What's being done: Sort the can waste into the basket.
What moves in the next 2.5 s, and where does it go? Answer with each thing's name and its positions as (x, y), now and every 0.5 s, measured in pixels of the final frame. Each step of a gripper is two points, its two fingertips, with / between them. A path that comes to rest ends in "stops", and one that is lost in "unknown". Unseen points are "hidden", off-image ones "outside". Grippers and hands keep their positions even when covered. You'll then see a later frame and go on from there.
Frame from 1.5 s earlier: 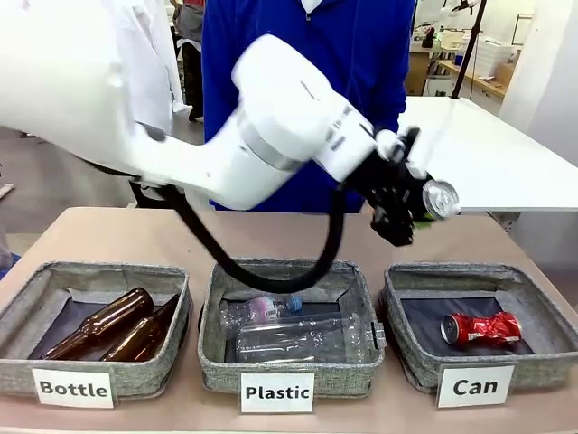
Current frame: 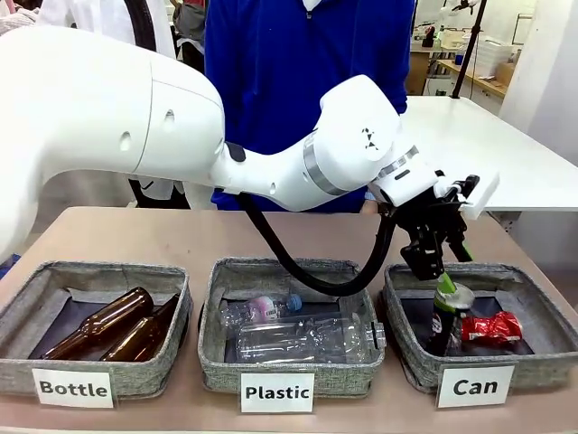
robot's left gripper: (451, 289)/(468, 261) (446, 276)/(468, 243) (294, 247)/(321, 215) (74, 231)/(124, 234) (41, 214)/(85, 233) (37, 212)/(84, 232)
robot's right gripper: outside outside outside (464, 205)/(474, 190) (441, 205)/(447, 184) (435, 204)/(442, 183)

